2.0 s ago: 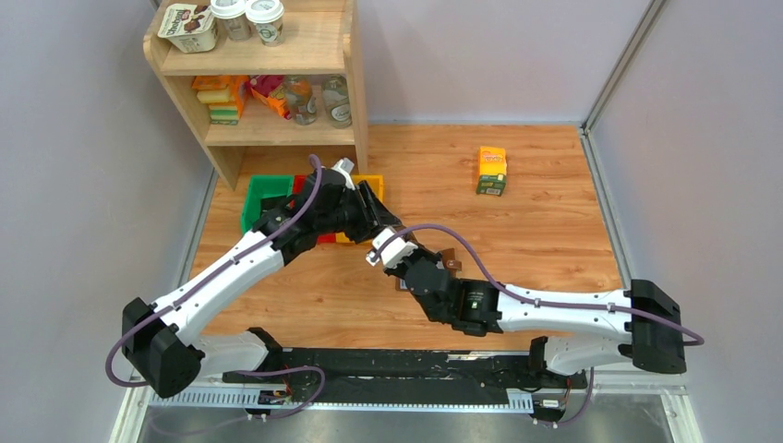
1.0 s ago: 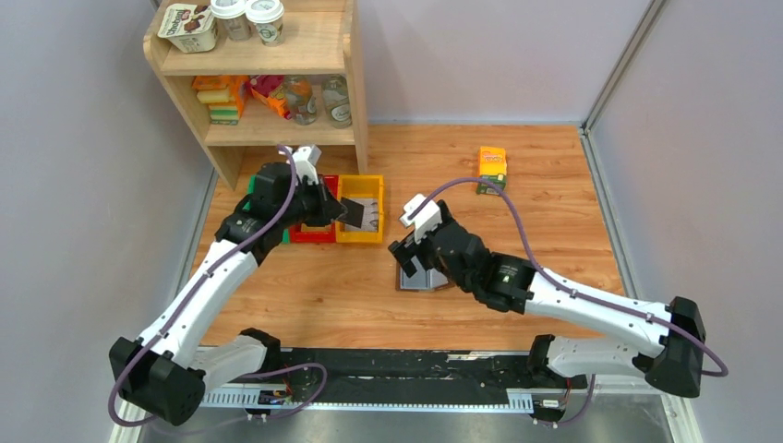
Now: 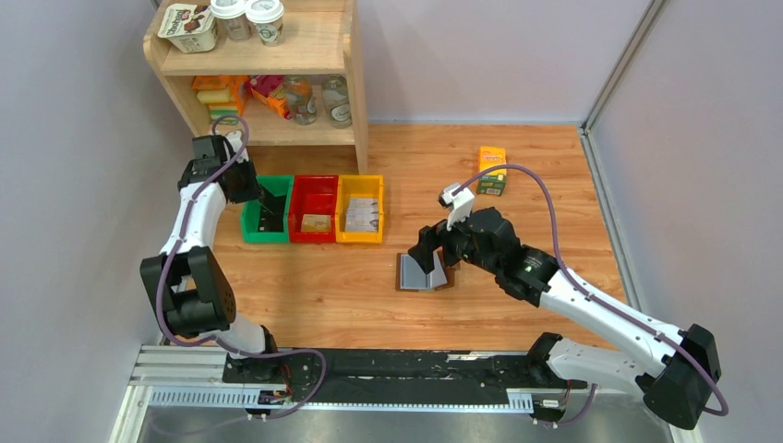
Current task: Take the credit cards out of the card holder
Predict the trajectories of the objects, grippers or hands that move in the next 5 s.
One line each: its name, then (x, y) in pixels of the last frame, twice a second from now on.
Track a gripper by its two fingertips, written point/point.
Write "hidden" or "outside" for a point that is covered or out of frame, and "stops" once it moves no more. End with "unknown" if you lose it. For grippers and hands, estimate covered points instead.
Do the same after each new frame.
brown card holder: (426, 272) (426, 272) (426, 272) (426, 272) (426, 272) (426, 271) (427, 270) (427, 270) (428, 270) (427, 269) (407, 279)
robot's left gripper: (262, 194)/(262, 194) (273, 203)/(273, 203) (251, 206)/(256, 205) (272, 193)/(278, 192) (323, 242)/(340, 239) (338, 263)/(361, 260) (357, 266)/(378, 264) (376, 262)/(397, 260) (387, 261)/(405, 258) (388, 264)/(405, 261) (372, 277)/(388, 273)
robot's right gripper: (410, 251)/(438, 233) (411, 252)/(439, 234) (419, 256)/(448, 239) (414, 258)/(444, 244) (403, 274)/(433, 261) (404, 281)/(432, 269) (409, 275)/(423, 270) (423, 271)/(430, 270) (422, 265)/(434, 264) (432, 265)/(439, 265) (406, 275)/(412, 274)

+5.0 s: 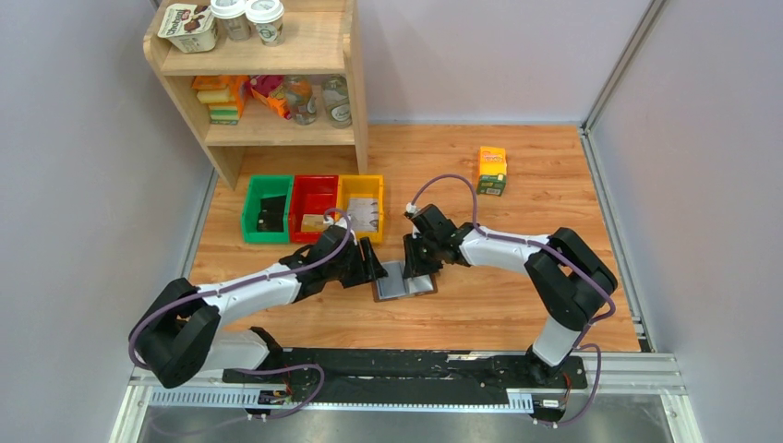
robot's left gripper: (371, 278)/(387, 273) (376, 276)/(390, 271) (379, 274)/(393, 269) (381, 271)/(392, 267) (382, 271)/(394, 267) (383, 273)/(395, 269) (395, 272)/(407, 267) (400, 273)/(410, 268) (372, 269)/(384, 266) (367, 278)/(379, 275) (369, 280)/(380, 277)
robot's right gripper: (406, 275)/(411, 274) (404, 275)/(410, 275) (404, 275)/(409, 275) (404, 275)/(409, 275) (403, 275)/(409, 275) (403, 275)/(409, 275) (406, 278)/(412, 278) (413, 273)/(422, 272) (396, 265)/(415, 261) (395, 272)/(426, 266) (390, 271)/(422, 264)

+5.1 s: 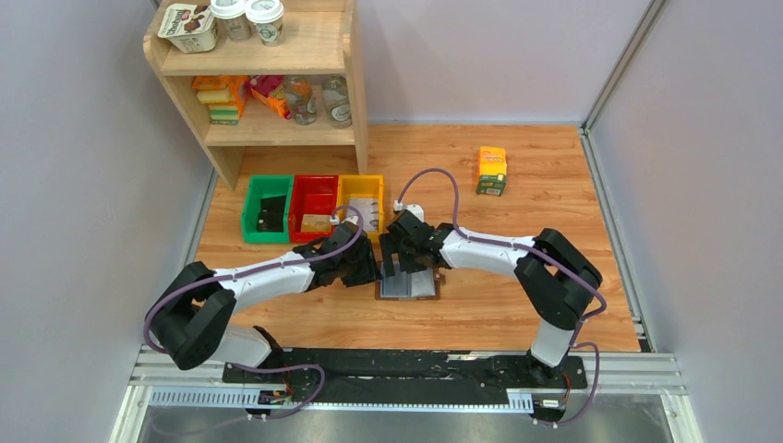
robot's left gripper: (370, 279)/(381, 277) (372, 280)/(383, 278) (391, 269)/(400, 266) (394, 274)/(403, 273) (403, 281)/(411, 279) (406, 284)/(415, 282) (417, 287)/(425, 285) (441, 268)/(449, 267) (412, 251)/(422, 250) (367, 280)/(380, 278) (371, 279)/(383, 276)
robot's right gripper: (390, 270)/(422, 264) (399, 268)/(421, 265) (406, 266)/(421, 265) (406, 266)/(420, 265) (406, 265)/(420, 265) (405, 262)/(425, 264) (415, 261)/(440, 262) (440, 240)/(469, 242) (441, 249)/(469, 247) (396, 280)/(426, 269) (405, 286)/(435, 278)

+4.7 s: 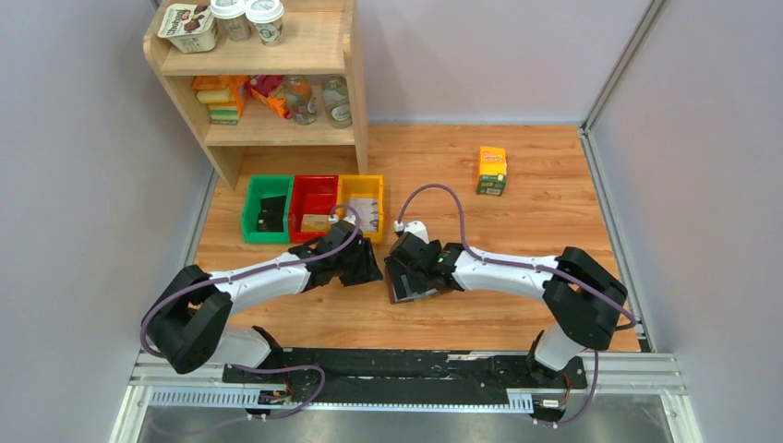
robot's left gripper: (369, 279)/(382, 276) (374, 278)/(387, 275) (396, 261)/(407, 259) (411, 262)/(413, 261) (419, 263)/(422, 263) (430, 269)/(433, 269) (444, 272)/(446, 272) (437, 252)/(440, 252) (413, 267)/(416, 267) (406, 277)/(409, 277) (406, 278)/(408, 278)
robot's right gripper: (402, 289)/(432, 277) (409, 282)/(431, 278) (417, 277)/(430, 277) (418, 277)/(430, 277) (422, 280)/(435, 280) (429, 260)/(453, 258) (435, 264)/(449, 263) (441, 276)/(447, 278) (433, 272)/(437, 273) (424, 275)/(430, 277) (423, 273)/(424, 273)

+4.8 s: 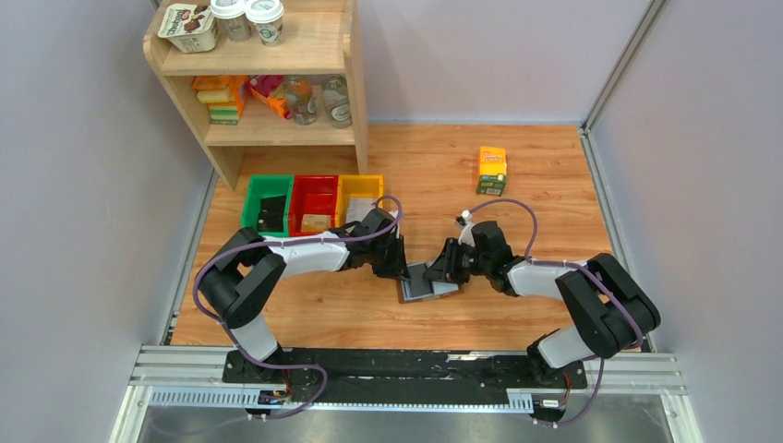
black credit card: (418, 280) (414, 280) (410, 279) (411, 280) (413, 280) (419, 278) (435, 270) (426, 256) hidden (395, 257) (391, 255)
robot's left gripper: (408, 278)/(410, 278) (402, 279)/(404, 279) (397, 280)/(399, 280) (396, 282)/(398, 282) (395, 283)/(396, 283) (396, 283)/(397, 283) (393, 279)/(397, 279) (372, 249)/(393, 243) (367, 239)/(386, 227) (379, 247)/(392, 238) (384, 244)/(384, 244)
robot's right gripper: (423, 275)/(426, 276) (418, 273)/(419, 273) (406, 274)/(409, 275) (405, 275)/(406, 275) (412, 275)/(413, 275) (421, 273)/(421, 273) (436, 266)/(436, 266) (430, 254)/(430, 254) (407, 257)/(407, 257) (394, 257)/(394, 257) (390, 259)/(392, 257)

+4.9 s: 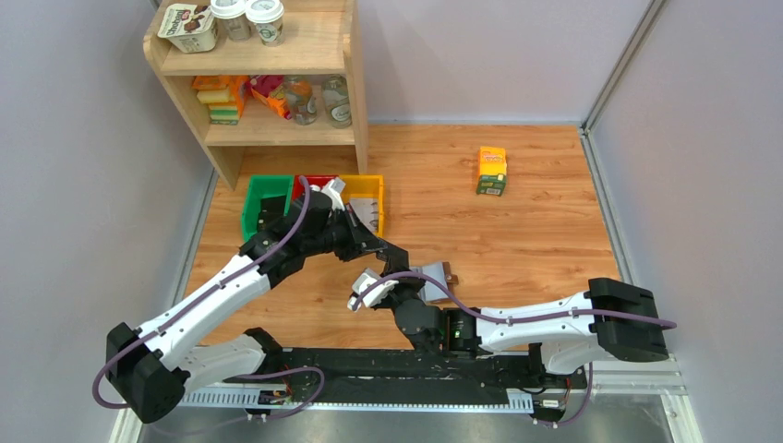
black credit card: (393, 256) (381, 245) (325, 227) (269, 209) (270, 210) (270, 210) hidden hidden (272, 213) stops
robot's left gripper: (384, 244)/(384, 244) (375, 236)/(375, 236) (331, 213)/(331, 213) (261, 200)/(261, 200) (269, 197)/(269, 197) (258, 205)/(268, 201) (263, 186)/(281, 182) (336, 250)/(357, 250) (369, 270)/(390, 271) (372, 272)/(392, 272) (384, 275)/(401, 275)
robot's right gripper: (391, 259)/(392, 257) (382, 266)/(402, 246) (403, 260)/(437, 238) (411, 264)/(444, 246) (414, 265)/(447, 246) (414, 266)/(446, 247) (407, 273)/(439, 256) (394, 289)/(424, 275) (401, 291)/(431, 281) (403, 297)/(434, 286) (414, 290)/(433, 286)

